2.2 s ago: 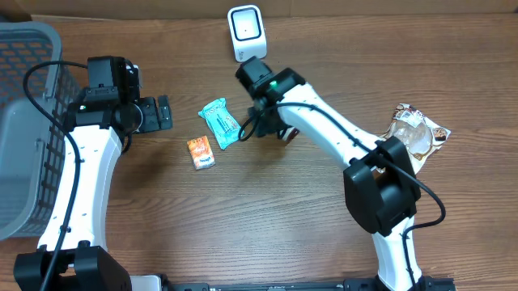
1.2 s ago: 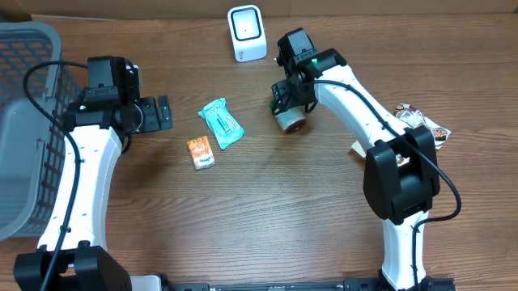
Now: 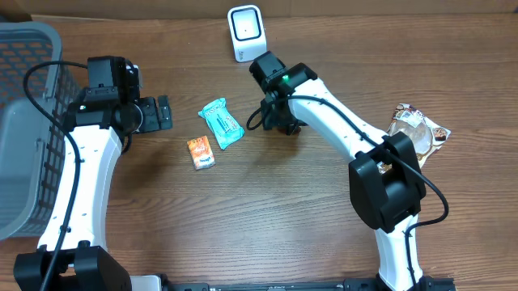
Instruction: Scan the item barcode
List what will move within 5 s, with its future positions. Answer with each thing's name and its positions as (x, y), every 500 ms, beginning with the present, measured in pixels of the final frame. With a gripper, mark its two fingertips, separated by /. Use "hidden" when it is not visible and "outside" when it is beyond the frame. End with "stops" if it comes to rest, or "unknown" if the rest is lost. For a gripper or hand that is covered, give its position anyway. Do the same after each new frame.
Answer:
jar with green lid: (286, 116) (286, 116) (286, 116) (285, 116) (280, 116) (267, 112) (268, 80) (277, 73) (286, 67) (286, 60) (282, 53)
robot's right gripper: (274, 121)/(300, 118) (277, 113)/(300, 110) (281, 112)/(300, 109) (278, 121)/(305, 116) (280, 127)/(303, 123) (252, 123)/(275, 120) (258, 85)/(267, 97) (262, 75)/(264, 93) (280, 58)/(281, 85) (272, 55)/(278, 77) (267, 58)/(284, 66)

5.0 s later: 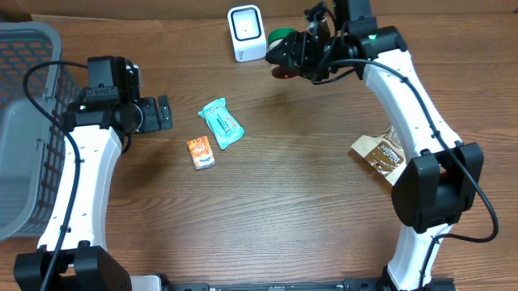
jar with green lid: (282, 53) (247, 39) (239, 28) (246, 32) (245, 32) (245, 33) (248, 29) (258, 18) (316, 18) (331, 59) (369, 115)
robot's right gripper: (267, 58)/(284, 66) (220, 44)/(246, 38) (234, 34)/(258, 29) (237, 32)/(259, 28) (237, 37)/(259, 32) (237, 35)/(260, 30) (236, 25)/(259, 19) (249, 29)/(276, 22) (296, 23)/(331, 15) (323, 76)/(351, 76) (355, 116)/(378, 123)

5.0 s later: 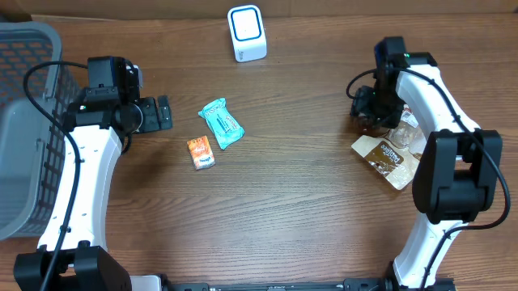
jar with green lid: (369, 115) (370, 121) (371, 125) stops
teal wipes packet: (221, 123) (221, 123) (221, 123) (221, 123) (221, 123) (221, 123) (221, 123) (225, 125) (251, 130) (276, 136) (286, 140)
robot's right gripper: (355, 116)/(378, 123) (359, 122)/(382, 130) (355, 126)/(391, 137) (352, 83)/(390, 97) (266, 90)/(293, 94) (229, 120)/(252, 122) (226, 127)/(241, 129) (236, 135)/(236, 135) (269, 125)/(270, 125) (301, 149)/(301, 149) (290, 151)/(290, 151)

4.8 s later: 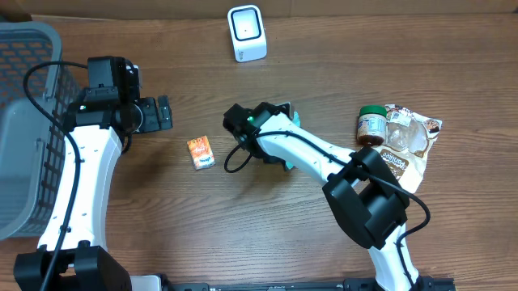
teal wipes packet: (291, 139) (278, 142) (296, 126) (290, 137) (284, 141) (284, 141) (284, 141) (282, 140) (286, 130) (287, 128) (281, 127)
robot's right gripper: (298, 149)/(299, 149) (290, 155)/(290, 154) (302, 137)/(303, 137) (287, 150)/(291, 147) (250, 175)/(271, 159) (269, 128)/(290, 133) (266, 153)/(288, 160) (280, 162)/(303, 161) (301, 146)/(320, 144) (302, 115)/(324, 120) (290, 126)/(305, 133)

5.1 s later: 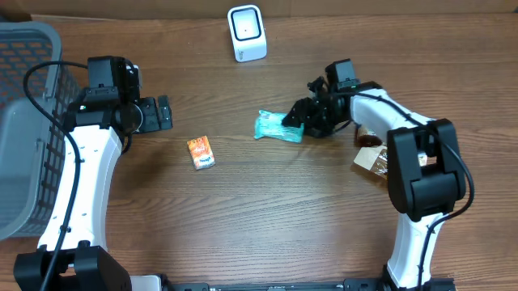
teal wipes packet: (279, 127) (257, 129) (265, 110) (272, 55) (264, 25) (252, 13) (257, 16) (252, 15) (249, 29) (290, 79) (331, 128)
robot's right gripper: (284, 125)/(298, 131) (271, 132)/(271, 133) (280, 108)/(280, 108) (281, 78)/(282, 78) (272, 12)/(272, 12) (253, 10)/(254, 9) (266, 17)/(267, 16) (263, 13)/(264, 13) (246, 20)/(246, 19) (254, 72)/(255, 72) (336, 137)/(337, 137)

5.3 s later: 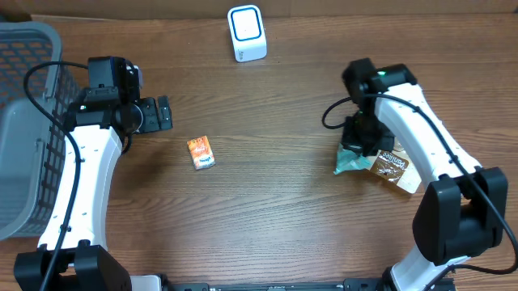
teal wipes packet: (356, 158) (345, 168) (341, 171) stops
small orange tissue pack: (201, 153) (201, 153) (201, 153) (201, 153) (201, 152) (203, 151) (238, 126) (277, 98) (276, 94) (274, 45) (272, 16)
robot's right gripper: (365, 155)/(366, 155) (350, 143)/(377, 150) (245, 123)/(277, 122) (207, 164)/(227, 163) (205, 163)/(217, 163) (210, 165)/(210, 165) (249, 131)/(249, 131) (289, 110)/(289, 110) (282, 126)/(282, 127) (297, 108)/(297, 108) (267, 8)/(267, 8)

